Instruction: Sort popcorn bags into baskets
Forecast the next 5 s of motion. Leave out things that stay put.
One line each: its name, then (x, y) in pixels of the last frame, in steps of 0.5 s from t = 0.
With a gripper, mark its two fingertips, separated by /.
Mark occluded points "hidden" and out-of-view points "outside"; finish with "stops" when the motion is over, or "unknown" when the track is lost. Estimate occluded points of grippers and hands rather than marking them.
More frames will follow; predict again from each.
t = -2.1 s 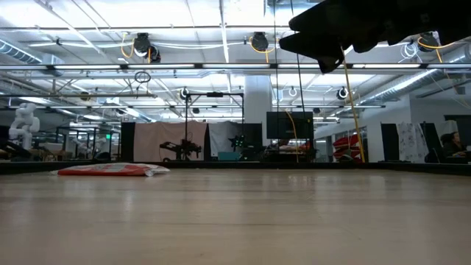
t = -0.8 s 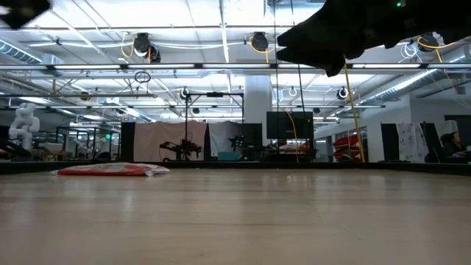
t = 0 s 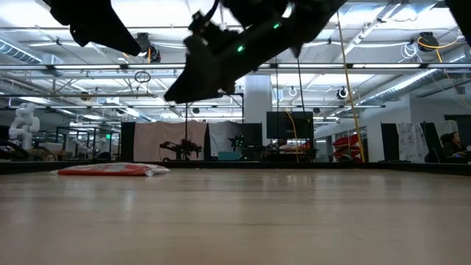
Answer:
red popcorn bag: (111, 169) (111, 169) (111, 169) (139, 171) (168, 172) (202, 174) (226, 177) (228, 177) (231, 177) (234, 177) (238, 177)
robot's left gripper: (141, 54)/(141, 53) (150, 58)/(151, 57) (151, 59)/(152, 58) (151, 59)/(151, 58) (143, 57)/(143, 56) (145, 63)/(146, 62) (204, 90)/(205, 89) (203, 169)/(204, 170) (203, 178)/(204, 178) (207, 175)/(208, 176) (215, 170)/(216, 171)
robot's right gripper: (166, 97)/(175, 99) (163, 120)/(175, 121) (132, 145)/(150, 147) (136, 179)/(152, 176) (180, 194)/(191, 188) (271, 154)/(273, 155) (346, 138)/(332, 135) (342, 142)/(327, 137) (348, 182)/(325, 164) (337, 185)/(313, 160) (316, 184)/(295, 162)

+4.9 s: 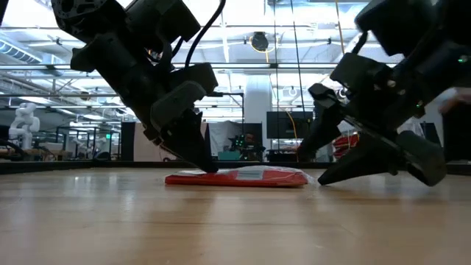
red popcorn bag: (237, 177) (238, 177) (231, 176) (232, 177) (234, 177) (235, 176) (237, 158) (240, 130) (236, 124) (231, 122) (211, 126)
robot's left gripper: (213, 172)/(214, 172) (219, 169)/(220, 169) (226, 160)/(227, 160) (226, 102)/(226, 102) (218, 176)/(219, 177) (221, 179)/(222, 180) (220, 156)/(221, 157) (220, 44)/(220, 40) (224, 64)/(226, 53) (227, 114)/(227, 113) (205, 123)/(204, 123)
robot's right gripper: (317, 183)/(297, 159) (312, 184)/(291, 164) (301, 170)/(300, 170) (299, 167)/(299, 167) (310, 172)/(301, 162) (309, 183)/(289, 166) (283, 168)/(282, 167) (284, 125)/(284, 126) (281, 109)/(280, 109) (276, 107)/(275, 107) (285, 91)/(282, 96)

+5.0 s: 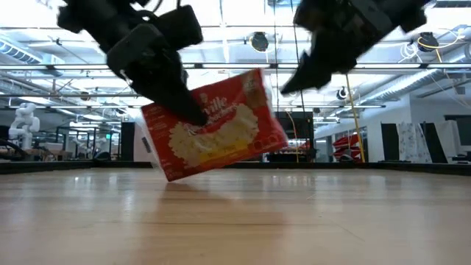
red popcorn bag: (211, 126) (213, 136) (216, 136) (239, 140) (249, 72) (259, 14) (259, 1) (249, 1) (247, 1) hidden hidden
robot's left gripper: (205, 123)/(204, 123) (209, 130)/(209, 130) (211, 128)/(211, 128) (211, 114)/(213, 111) (185, 58)/(192, 50) (187, 27)/(198, 14) outside outside outside outside outside
robot's right gripper: (285, 91)/(282, 96) (246, 54)/(253, 63) (232, 123)/(234, 122) (253, 123)/(253, 123) (267, 68)/(267, 69) (271, 5)/(271, 6) outside outside outside (262, 9)/(259, 26) (293, 27)/(284, 40)

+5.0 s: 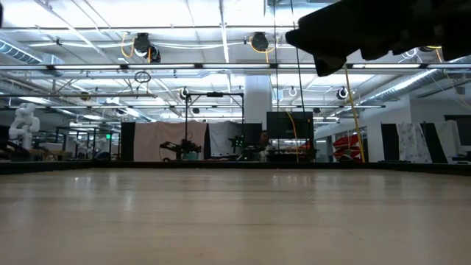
robot's left gripper: outside outside outside outside outside outside outside outside outside outside (173, 39)/(173, 39)
robot's right gripper: (293, 27)/(284, 40) (304, 31)/(292, 42) (305, 35)/(293, 46) (304, 35)/(293, 46) (303, 36)/(292, 46) (303, 35)/(292, 45) (303, 33)/(292, 44) (310, 12)/(307, 16) (339, 8)/(339, 9) (355, 28)/(355, 28) (363, 52)/(363, 52)

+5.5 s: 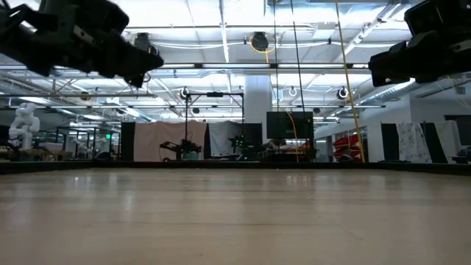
robot's left gripper: (165, 60)/(164, 59) (140, 70)/(140, 70) (133, 72)/(133, 72) (126, 66)/(125, 66) (120, 67)/(120, 67) (109, 57)/(109, 57) (111, 61)/(111, 61) stops
robot's right gripper: (371, 60)/(371, 60) (373, 62)/(373, 62) (373, 65)/(373, 65) (379, 65)/(379, 65) (384, 54)/(384, 54) stops

